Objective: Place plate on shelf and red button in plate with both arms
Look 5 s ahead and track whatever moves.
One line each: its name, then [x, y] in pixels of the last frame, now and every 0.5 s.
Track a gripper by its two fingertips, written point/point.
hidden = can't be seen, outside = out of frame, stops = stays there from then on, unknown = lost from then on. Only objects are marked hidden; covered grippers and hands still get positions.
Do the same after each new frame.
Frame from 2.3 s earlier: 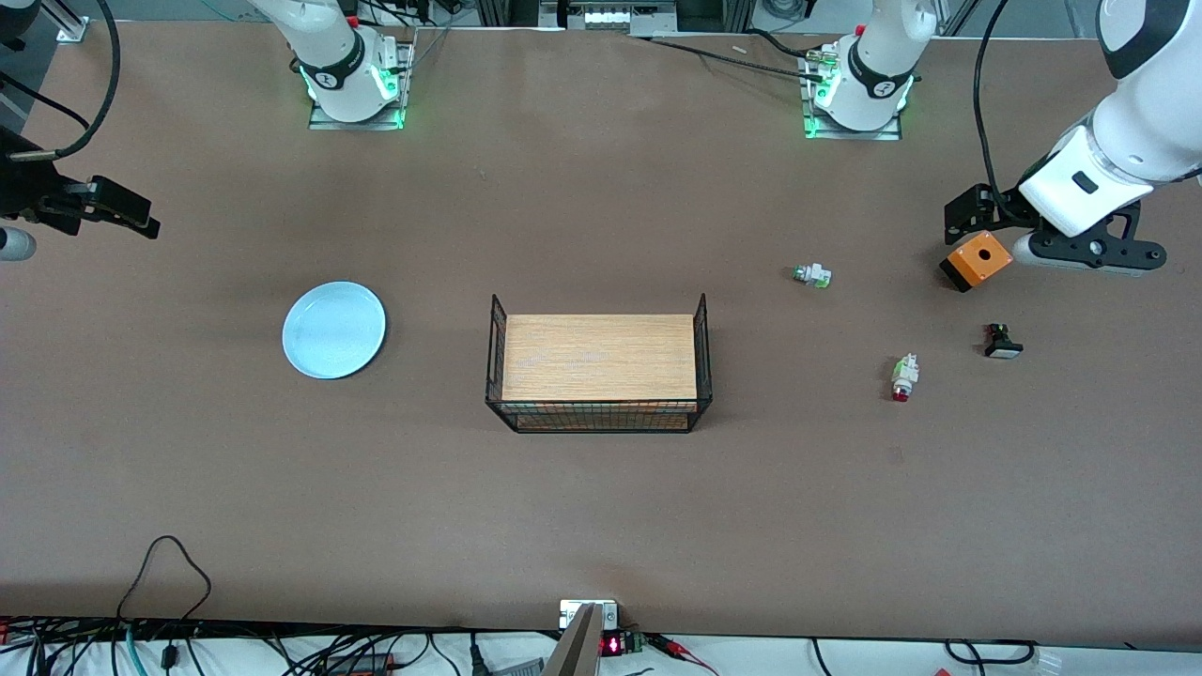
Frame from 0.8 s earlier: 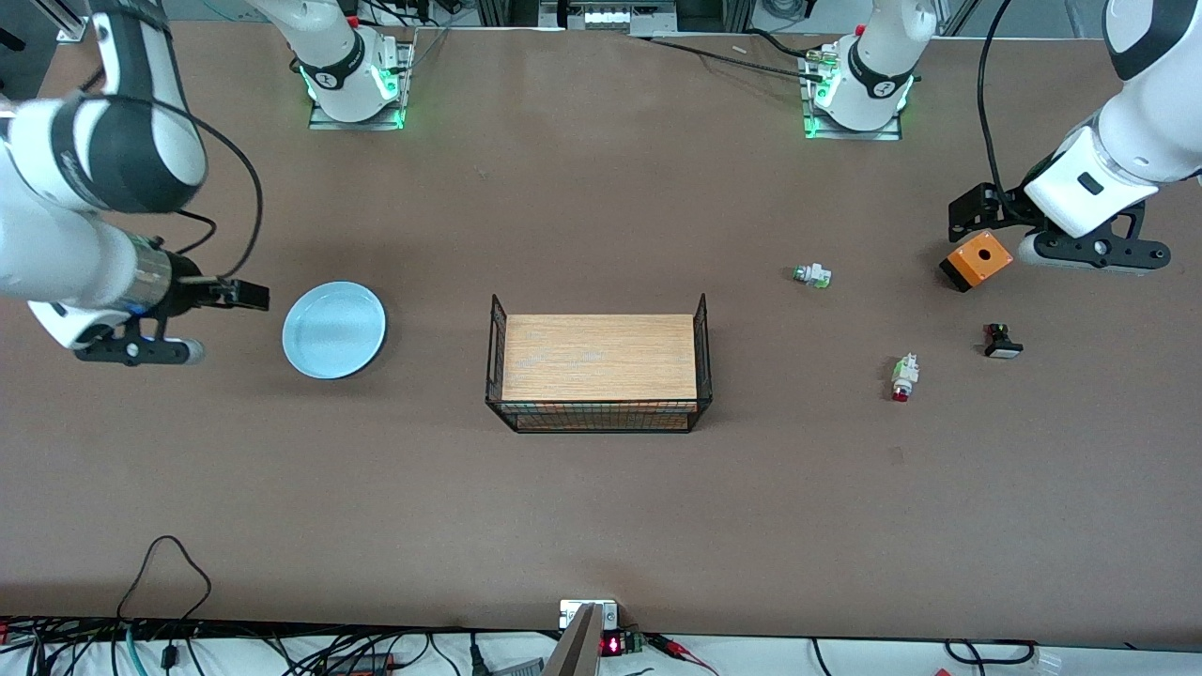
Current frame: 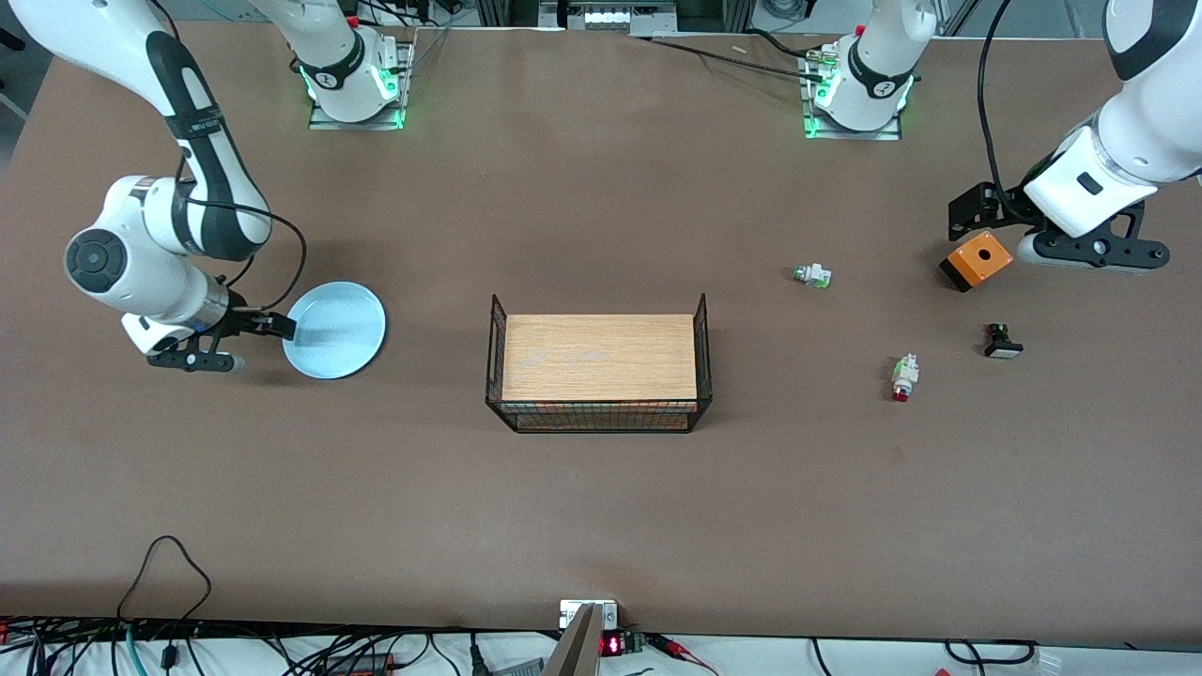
light blue plate: [334, 329] [334, 329] [343, 325] [334, 310] [319, 292] [366, 284] [473, 286] [552, 309] [579, 316] [584, 328] [590, 339]
robot's right gripper: [238, 330]/[288, 335] [270, 321]/[310, 324] [293, 320]/[302, 321] [286, 306]/[287, 306] [251, 279]/[253, 279] [307, 253]/[308, 253] [428, 238]/[430, 239] [518, 266]/[519, 267] [539, 269]/[540, 271] [554, 290]/[555, 291] [548, 297]/[549, 298]

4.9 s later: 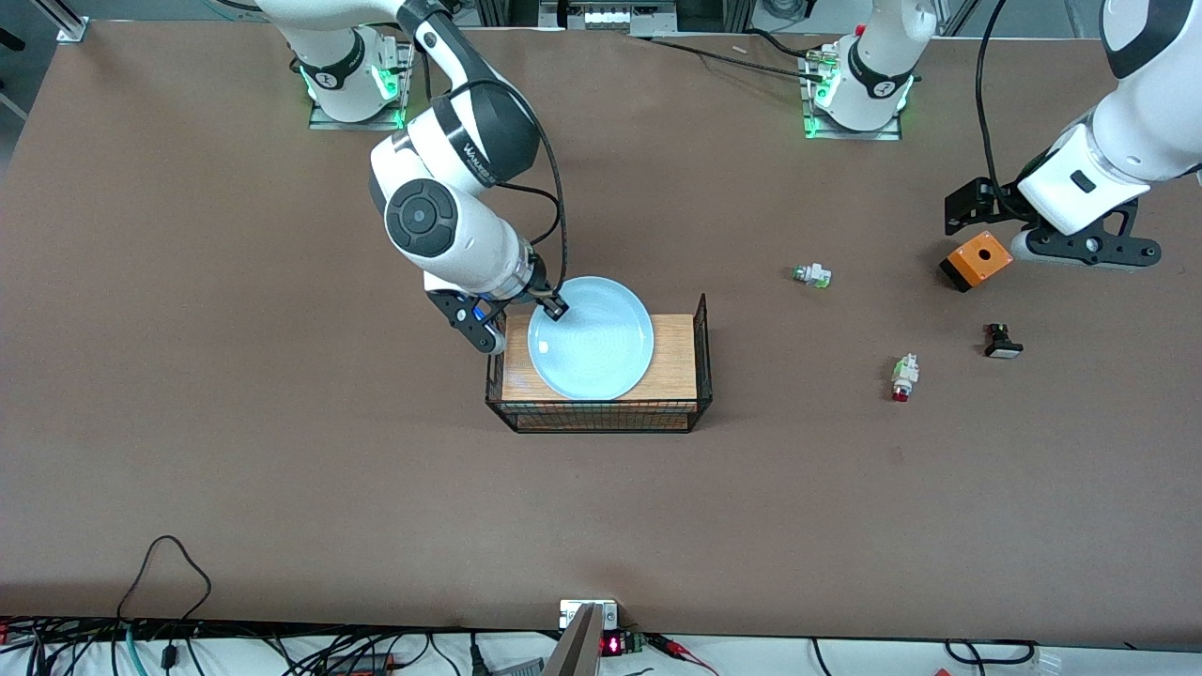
red button with white body: [905, 377] [905, 377] [905, 377] [905, 377] [905, 377] [905, 377] [906, 377] [909, 374] hidden [624, 301] [608, 343]
robot's left gripper: [948, 229]/[1018, 237] [948, 229]/[1018, 237] [946, 233]/[1015, 241] [912, 303]/[972, 308] [884, 360]/[936, 366] [882, 373]/[924, 379] [891, 371]/[908, 374] [888, 349]/[908, 354] [756, 286]/[777, 293] [612, 282]/[633, 289] [594, 330]/[613, 336]
robot's right gripper: [549, 296]/[550, 297] [526, 304]/[538, 315] [467, 278]/[513, 311] [320, 306]/[381, 323] [186, 325]/[255, 330] [96, 298]/[167, 299] [103, 264]/[170, 267] [85, 246]/[157, 248] stops

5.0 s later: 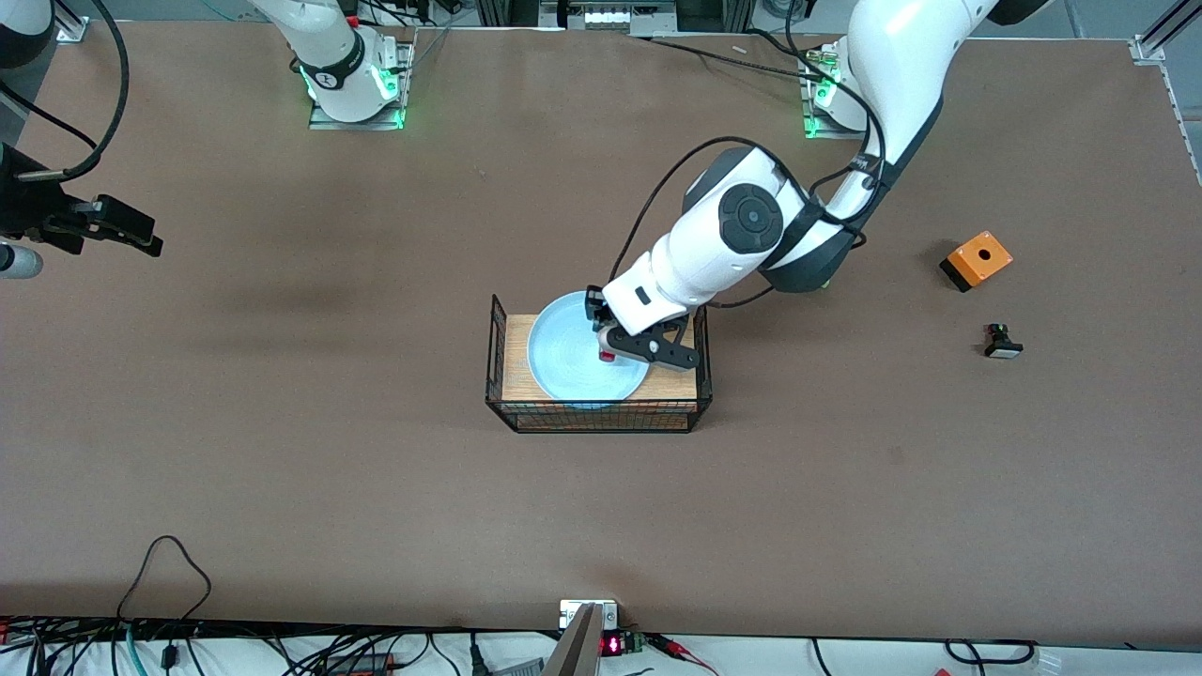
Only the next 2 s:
robot's left gripper: [594, 327]/[613, 332] [591, 336]/[619, 344] [618, 285]/[677, 297] [799, 245]/[873, 248] [928, 277]/[1001, 291]

